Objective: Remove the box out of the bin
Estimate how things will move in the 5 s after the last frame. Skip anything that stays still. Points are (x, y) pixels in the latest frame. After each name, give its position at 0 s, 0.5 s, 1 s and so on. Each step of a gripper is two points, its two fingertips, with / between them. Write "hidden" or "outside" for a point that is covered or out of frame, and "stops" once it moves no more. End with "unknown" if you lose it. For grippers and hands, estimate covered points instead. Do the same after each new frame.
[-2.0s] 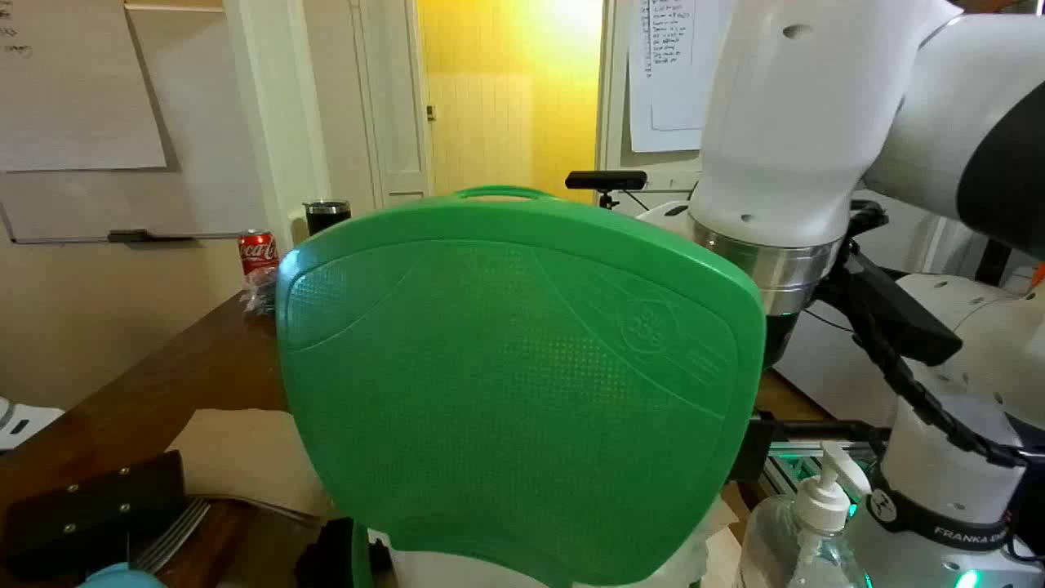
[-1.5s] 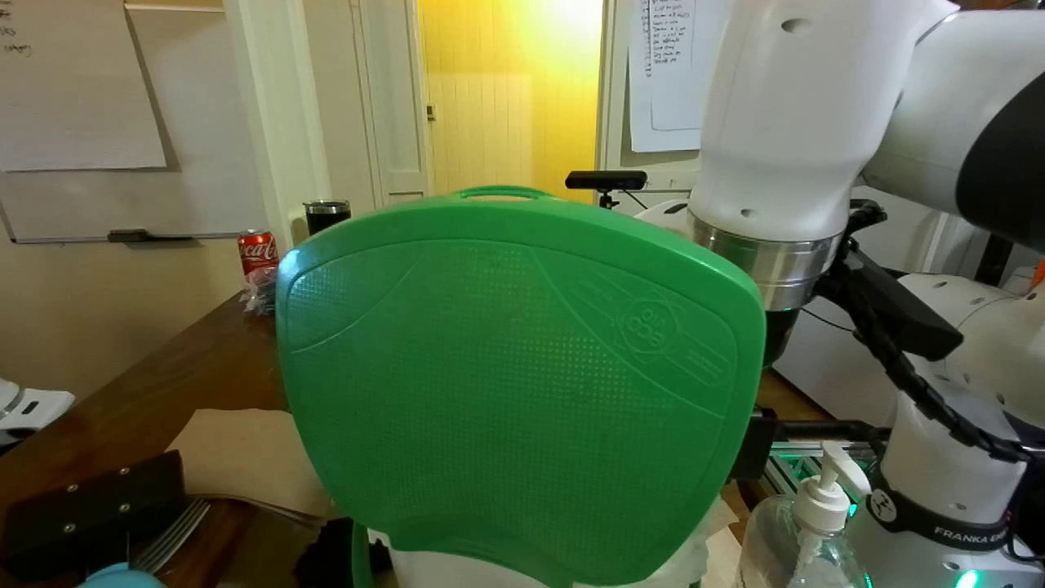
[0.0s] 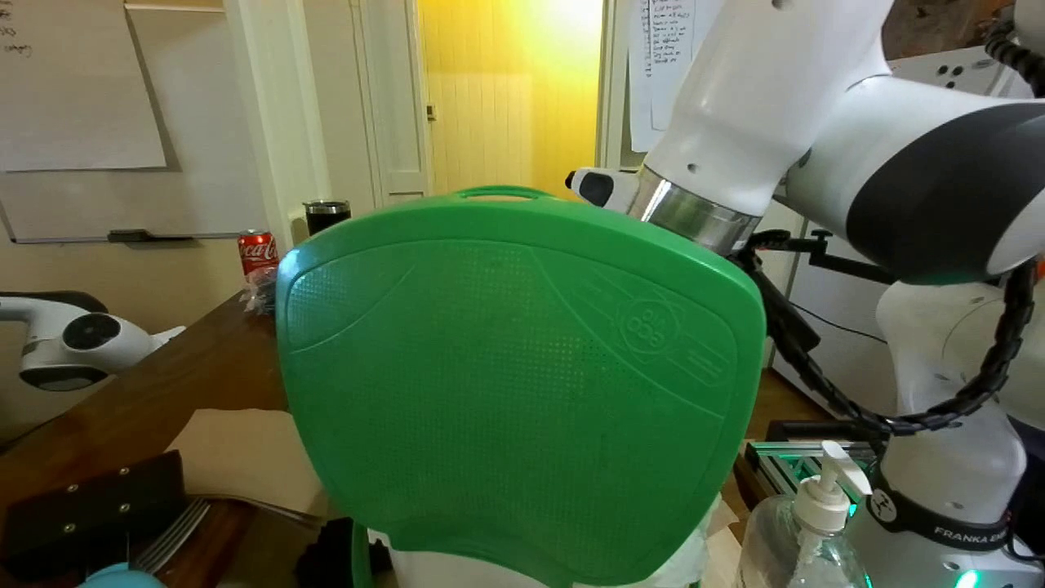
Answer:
gripper: (577, 370)/(578, 435) (529, 392)/(532, 459) (524, 394)/(528, 461) (522, 407)/(525, 477) (509, 421)/(512, 494) (506, 438)/(512, 517) (500, 456)/(508, 522) (495, 462)/(500, 509) (493, 463)/(497, 505) (487, 456)/(491, 496) (480, 445)/(482, 477)

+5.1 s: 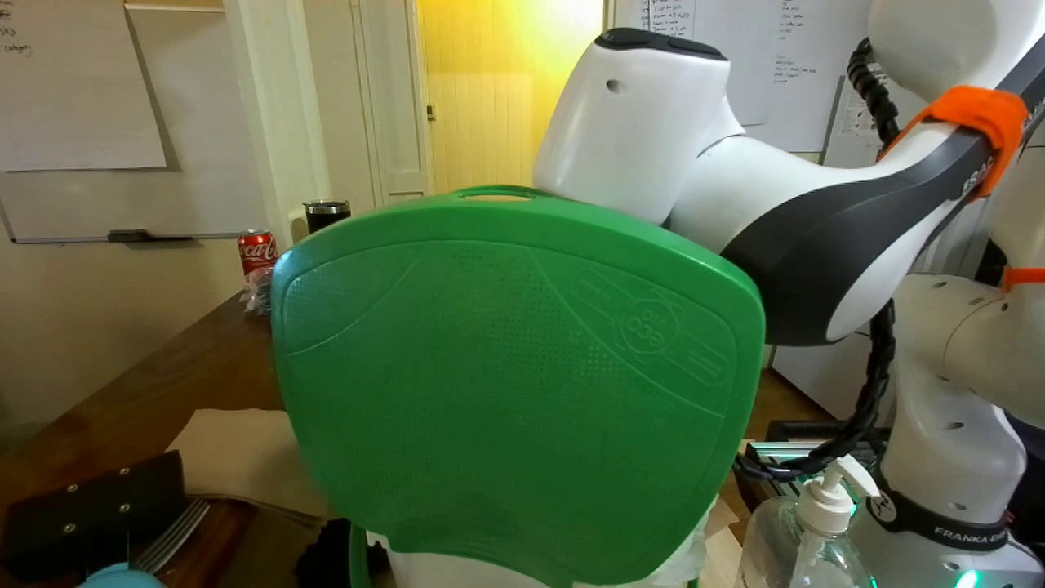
white bin with green lid: (519, 405) (519, 405) (518, 403) (510, 403) (502, 402) (488, 401) (471, 400) stops
gripper: (480, 445)/(482, 475) (482, 435)/(486, 493) (483, 466)/(485, 486) (484, 473)/(484, 478) (481, 462)/(481, 466) (464, 415)/(463, 419) (452, 380)/(451, 384) (447, 341)/(446, 345) (449, 314)/(448, 317) (470, 277)/(468, 279) (519, 252)/(518, 254)

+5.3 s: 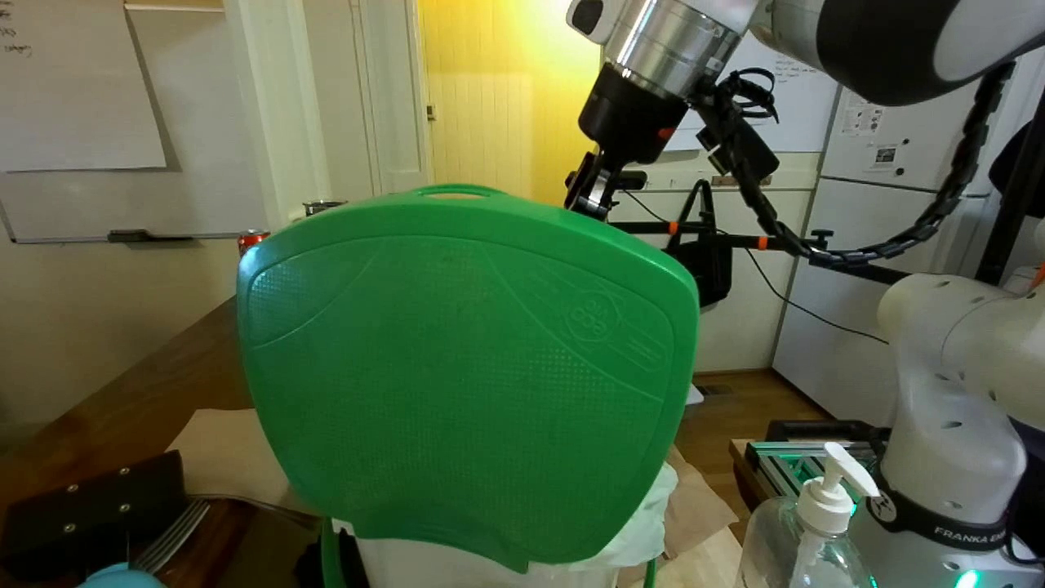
small white box: hidden hidden (646, 335) (661, 347) (652, 359) hidden hidden hidden hidden hidden hidden
gripper: (552, 255)/(552, 257) (600, 281)/(599, 283) (629, 317)/(629, 319) (642, 340)/(642, 341) (636, 359)/(635, 361) (625, 358)/(624, 360) (613, 362)/(612, 364) (599, 360)/(597, 371) (592, 344)/(583, 377) (576, 324)/(563, 361) (585, 294)/(569, 327)

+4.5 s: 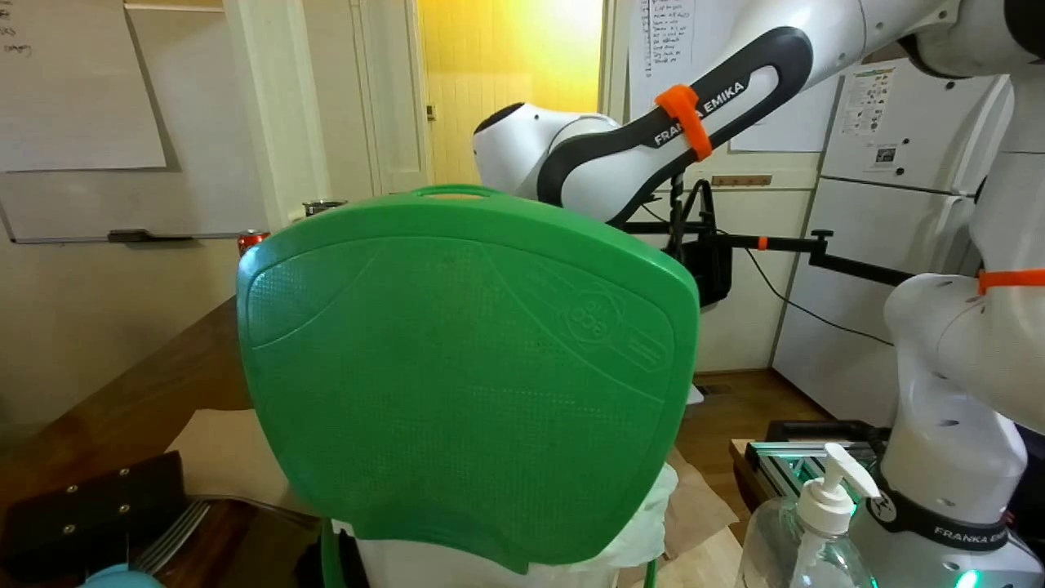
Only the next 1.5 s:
gripper: (578, 326)/(565, 363) (584, 296)/(568, 329) (612, 275)/(595, 305) (634, 270)/(617, 301)

